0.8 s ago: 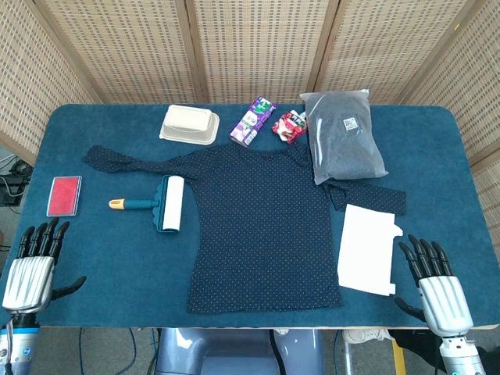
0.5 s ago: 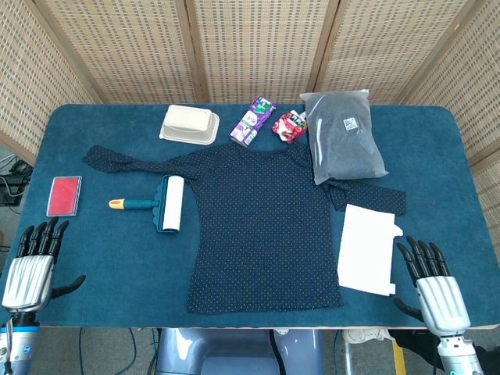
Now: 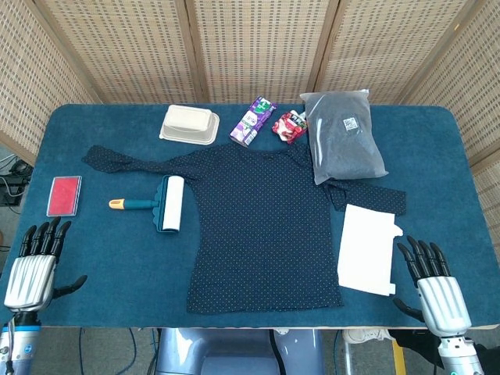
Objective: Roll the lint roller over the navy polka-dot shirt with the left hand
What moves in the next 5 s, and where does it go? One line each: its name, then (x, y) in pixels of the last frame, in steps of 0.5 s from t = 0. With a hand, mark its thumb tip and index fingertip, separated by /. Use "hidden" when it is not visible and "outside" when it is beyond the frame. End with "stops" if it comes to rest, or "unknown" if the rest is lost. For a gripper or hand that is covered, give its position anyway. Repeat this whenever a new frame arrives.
teal lint roller: (156, 204) (156, 204) (156, 204) (156, 204) (156, 204) (156, 204) (156, 204) (157, 202) (165, 197) (179, 195) (184, 197)
left robot hand: (87, 276)/(70, 222) (93, 255)/(81, 205) (100, 233)/(93, 190) (112, 214)/(111, 191) (125, 210)/(124, 193) (133, 209)/(131, 194) (137, 211)/(135, 199) (138, 210)/(137, 199) (145, 206)/(143, 195) (157, 202)/(157, 190) (164, 200)/(169, 190)
right robot hand: (394, 299)/(398, 244) (398, 297)/(404, 241) (403, 294)/(410, 238) (407, 290)/(415, 235) (411, 288)/(418, 234) (412, 288)/(420, 233) (412, 288)/(420, 234) (411, 288)/(420, 234) (412, 287)/(421, 233) (415, 286)/(425, 231) (417, 285)/(428, 230)

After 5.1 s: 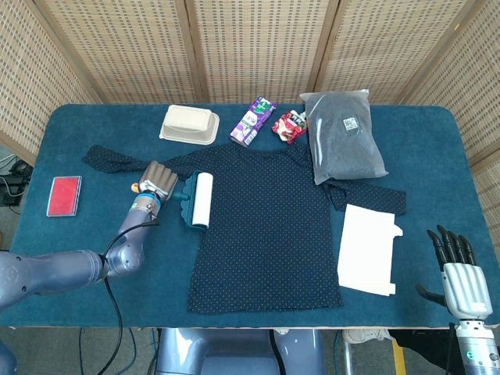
teal lint roller: (184, 197) (193, 201) (220, 205) (229, 208) (205, 206) (190, 203) (210, 207) (252, 218) (241, 216) (204, 208) (176, 203)
left robot hand: (165, 199)/(171, 190) (177, 202)/(184, 194) (192, 195)/(187, 185) (202, 200)/(197, 189) (177, 200)/(171, 188) (160, 198)/(154, 186) (180, 202)/(175, 191) (222, 213)/(218, 201) (212, 210)/(209, 198) (168, 204)/(165, 193) (136, 202)/(132, 190)
right robot hand: (416, 285)/(427, 230) (416, 285)/(427, 230) (415, 286)/(427, 230) (418, 285)/(429, 230) (414, 288)/(424, 232) (410, 289)/(420, 233) (412, 288)/(423, 232) (415, 288)/(426, 232) (414, 288)/(425, 231) (408, 290)/(417, 234) (402, 293)/(410, 237)

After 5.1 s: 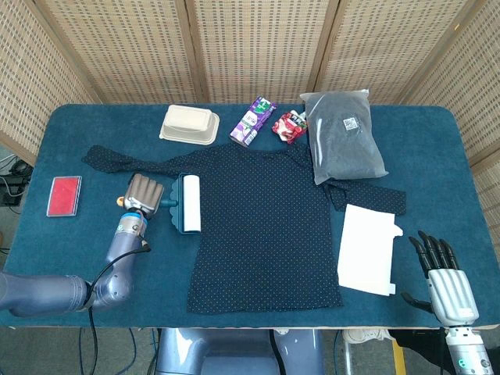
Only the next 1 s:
left robot hand: (133, 203)/(129, 191) (152, 216)/(166, 171) (129, 245)/(126, 195)

